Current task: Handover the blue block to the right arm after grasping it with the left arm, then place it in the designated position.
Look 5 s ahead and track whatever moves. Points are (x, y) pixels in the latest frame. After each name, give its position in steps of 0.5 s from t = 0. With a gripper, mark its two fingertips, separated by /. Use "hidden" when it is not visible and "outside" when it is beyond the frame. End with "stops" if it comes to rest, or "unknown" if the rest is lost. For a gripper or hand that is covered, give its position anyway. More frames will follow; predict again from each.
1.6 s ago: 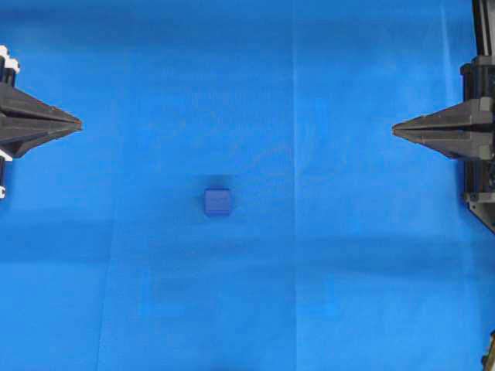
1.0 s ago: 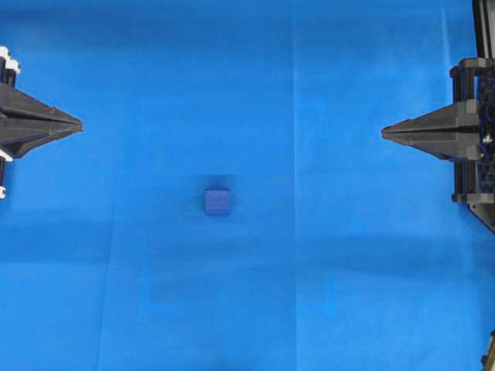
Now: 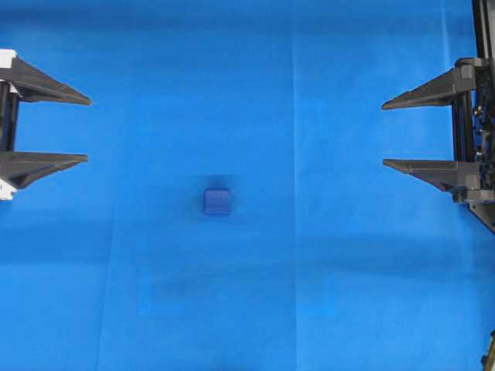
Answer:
left gripper: (90, 102)/(87, 158) (151, 103)/(149, 159) (212, 105)/(212, 160) (230, 124)/(231, 175) (225, 145)/(227, 193) (225, 152)/(226, 199) (224, 152)/(226, 199) (224, 152)/(226, 199) (224, 154)/(226, 201) (223, 163)/(225, 207) (222, 175)/(223, 217)

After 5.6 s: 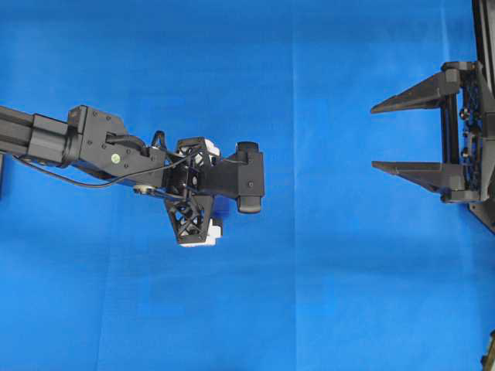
blue block: (217, 201) (217, 201) (216, 198) (214, 192) (211, 183) (210, 180) (210, 180) (214, 180) (218, 176) (217, 164) (215, 155)
left gripper: (220, 181)/(221, 222) (219, 185)/(219, 218) (217, 185)/(217, 213) (216, 175)/(216, 209) (216, 163)/(215, 204) (215, 160)/(214, 202) (215, 160)/(215, 202) (220, 160)/(221, 204) (226, 155)/(228, 202) (225, 142)/(228, 190) (224, 134)/(227, 182)

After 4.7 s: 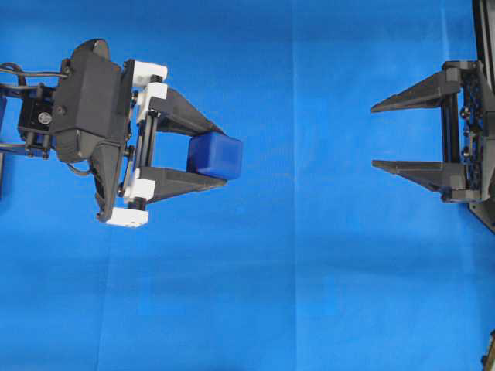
right gripper: (370, 110)/(372, 163) (374, 119)/(372, 164) (378, 129)/(373, 166) (382, 138)/(373, 167) (381, 140)/(371, 165) (382, 142)/(371, 166) (380, 143)/(369, 167) (345, 145)/(341, 169) (260, 150)/(267, 171) (222, 153)/(234, 171) (185, 155)/(200, 171)

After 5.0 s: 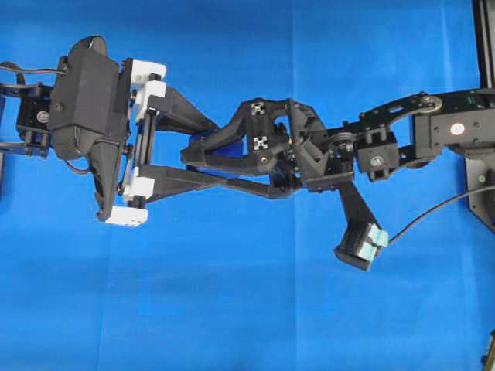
blue block: (215, 153) (215, 152) (214, 150) (227, 147) (285, 133) (317, 134) (319, 148) (321, 145) (322, 143) (322, 142) (327, 145)
left gripper: (224, 132)/(227, 182) (224, 131)/(227, 187) (225, 130)/(227, 192) (221, 131)/(221, 195) (215, 137)/(211, 197) (213, 139)/(207, 197) stops
right gripper: (181, 155)/(197, 171) (180, 153)/(198, 171) (180, 151)/(198, 171) (196, 145)/(213, 168) (257, 130)/(269, 156) (288, 123)/(296, 159) (288, 124)/(295, 174) (290, 123)/(295, 174) (290, 122)/(294, 172) (291, 121)/(294, 171) (296, 126)/(299, 173)

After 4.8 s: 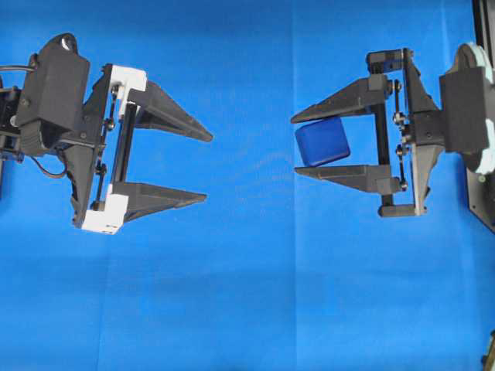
blue block: (323, 141) (336, 153) (347, 163) (349, 163) (326, 176) (273, 194) (237, 201) (224, 202) hidden hidden (223, 201)
right gripper: (291, 121)/(295, 170) (307, 135)/(308, 180) (321, 148)/(321, 188) (321, 149)/(321, 187) (300, 162)/(300, 199) (251, 181)/(252, 215) (218, 190)/(219, 221) (204, 193)/(204, 223) (199, 194)/(198, 223) (196, 190)/(195, 227) (200, 180)/(200, 223)

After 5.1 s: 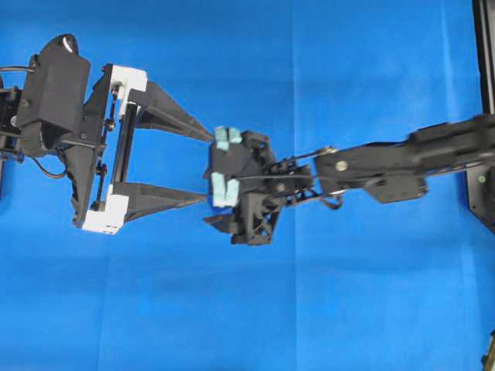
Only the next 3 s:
right gripper: (203, 175)/(203, 220) (240, 150)/(239, 198) (299, 116)/(297, 171) (304, 111)/(302, 168) (302, 111)/(306, 173) stops

